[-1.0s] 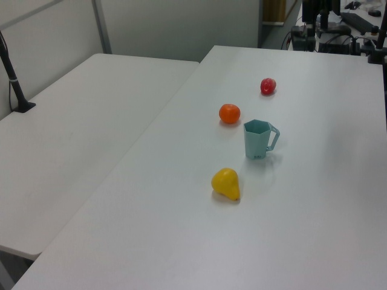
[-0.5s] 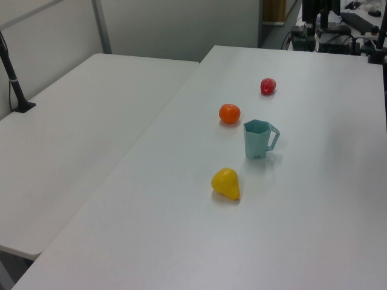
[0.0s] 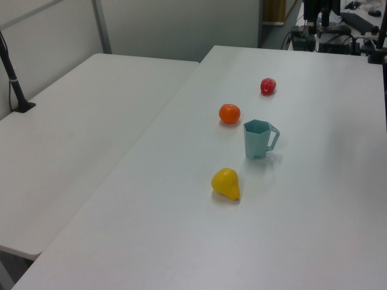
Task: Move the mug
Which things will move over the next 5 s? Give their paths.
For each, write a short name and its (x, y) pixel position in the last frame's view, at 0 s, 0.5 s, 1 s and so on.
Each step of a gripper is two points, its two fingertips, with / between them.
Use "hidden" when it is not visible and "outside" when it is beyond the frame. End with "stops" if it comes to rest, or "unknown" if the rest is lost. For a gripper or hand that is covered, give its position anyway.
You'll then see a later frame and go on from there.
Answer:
teal hexagonal mug: (259, 139) (259, 139) (259, 139) (259, 139) (259, 139) (259, 139) (259, 139) (259, 139) (259, 139) (258, 139) (262, 127)
gripper: (326, 27)/(313, 34) (324, 28)/(314, 35) (313, 37)/(310, 45) (295, 69)/(299, 79) (297, 92)/(304, 104) (289, 110)/(297, 122) (281, 132)/(286, 141) (278, 132)/(282, 140) (275, 136)/(277, 142) (275, 137)/(277, 141) (273, 129)/(274, 133)

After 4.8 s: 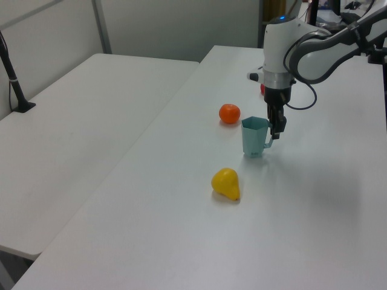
teal hexagonal mug: (257, 137) (269, 113) (280, 92) (288, 86) (283, 98) (279, 104) (281, 111) stops
gripper: (273, 134)/(275, 138) (281, 116)/(283, 120) (298, 92)/(298, 95) (307, 86)/(306, 89) (302, 98)/(301, 101) (297, 106)/(295, 109) (300, 113)/(298, 116) (300, 112)/(298, 117) (300, 105)/(296, 113) (300, 62)/(291, 71) (312, 37)/(300, 47)

